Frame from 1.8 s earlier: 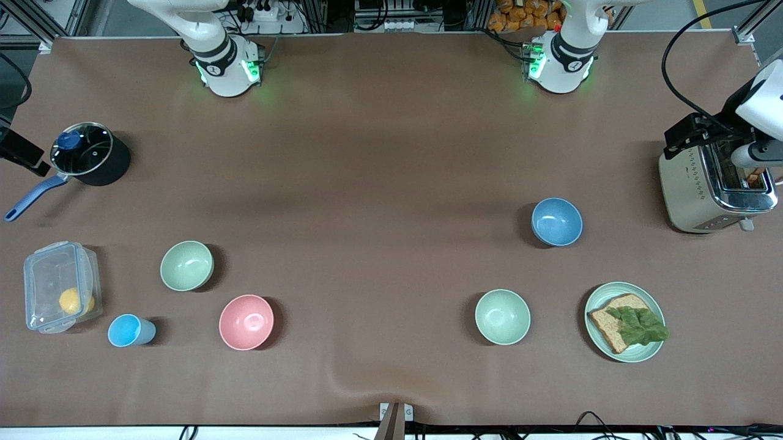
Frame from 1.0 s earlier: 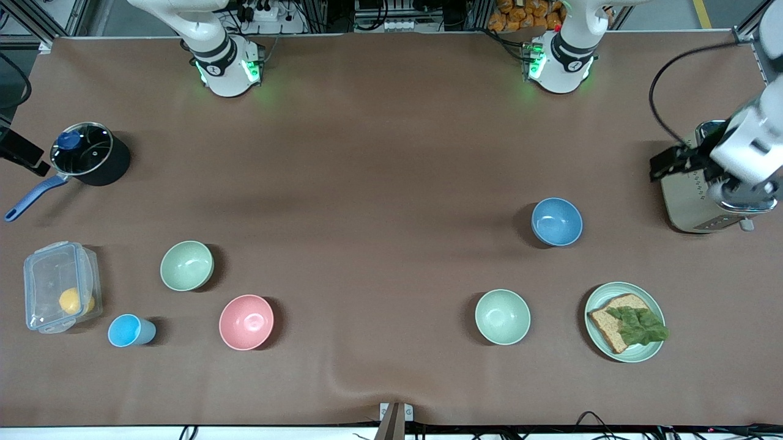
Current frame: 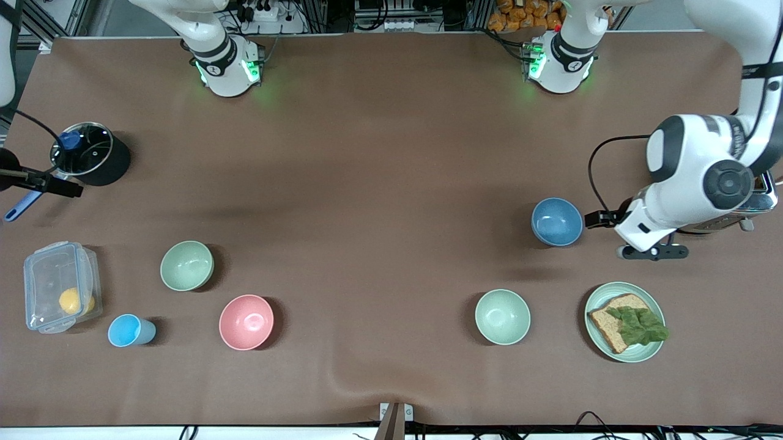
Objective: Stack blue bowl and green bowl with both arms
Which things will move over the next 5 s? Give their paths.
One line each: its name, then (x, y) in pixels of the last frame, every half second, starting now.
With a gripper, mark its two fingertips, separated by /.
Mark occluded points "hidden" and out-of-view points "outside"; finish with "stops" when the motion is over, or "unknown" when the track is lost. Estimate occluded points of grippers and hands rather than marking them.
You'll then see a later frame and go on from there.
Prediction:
blue bowl: (557, 221) (557, 221) (557, 221) (554, 221) (549, 223) (546, 227) (544, 225) (522, 222) (507, 219) (498, 217) (493, 216)
green bowl: (186, 265) (186, 265) (186, 265) (186, 265) (189, 266) (195, 266) (201, 262) (243, 255) (306, 260) (372, 260) (415, 250)
robot's left gripper: (590, 227)/(628, 226) (572, 221)/(606, 221) (564, 222)/(591, 221) (572, 223)/(579, 223) (569, 226)/(571, 226) (569, 231)/(571, 231) (569, 230)/(571, 230) (549, 226)/(551, 226) (530, 221)/(532, 221) (518, 217)/(520, 217) (516, 217)/(518, 217)
robot's right gripper: (35, 179)/(80, 192) (77, 223)/(116, 233) (125, 251)/(154, 258) (144, 257)/(172, 262) (169, 261)/(187, 264) (179, 265)/(181, 265) (183, 261)/(185, 261) (219, 250)/(222, 251) (288, 249)/(290, 250) (366, 247)/(368, 249) (406, 235)/(408, 237)

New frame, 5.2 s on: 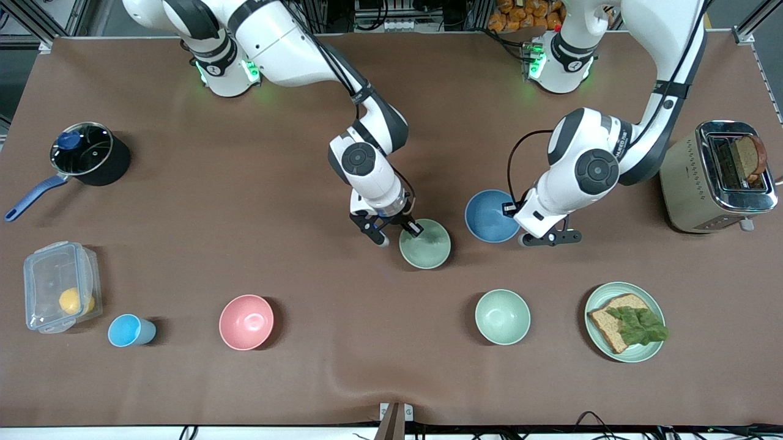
blue bowl: (492, 216) (482, 218) (478, 219) (473, 219) (460, 220) (445, 224) (432, 228) (427, 232) (422, 236) stops
robot's left gripper: (515, 217)/(517, 217) (504, 217)/(506, 217) (501, 219)/(503, 219) (498, 219)/(500, 219) (483, 220)/(485, 219) (468, 223)/(470, 223) (453, 228)/(455, 228) (446, 232)/(448, 232) (444, 235)/(446, 235) stops
robot's right gripper: (409, 230)/(415, 235) (391, 229)/(410, 251) (360, 238)/(370, 269) (373, 248)/(379, 277) (383, 247)/(390, 275) (383, 248)/(388, 278) (381, 251)/(384, 280) (381, 250)/(383, 280) (379, 251)/(382, 281) (379, 251)/(382, 281) (385, 247)/(388, 277)

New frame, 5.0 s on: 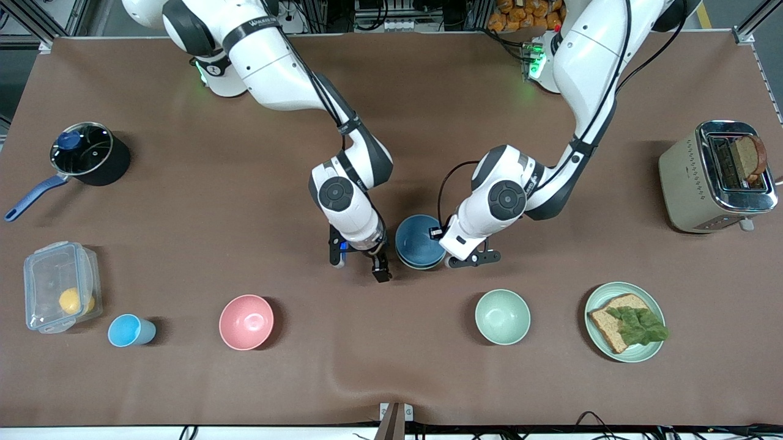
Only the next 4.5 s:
robot's left gripper: (441, 240)/(443, 239) (429, 243)/(452, 240) (435, 246)/(469, 241) (520, 226)/(562, 219) (588, 201)/(635, 196) (622, 192)/(671, 187) (619, 177)/(670, 174) (632, 164)/(684, 164) stops
robot's right gripper: (385, 247)/(388, 277) (389, 244)/(392, 273) (389, 246)/(391, 276) (377, 243)/(383, 273) (316, 251)/(333, 280) (212, 250)/(243, 271) (100, 217)/(138, 224) (50, 168)/(97, 169) (43, 164)/(93, 163) (50, 170)/(98, 170)

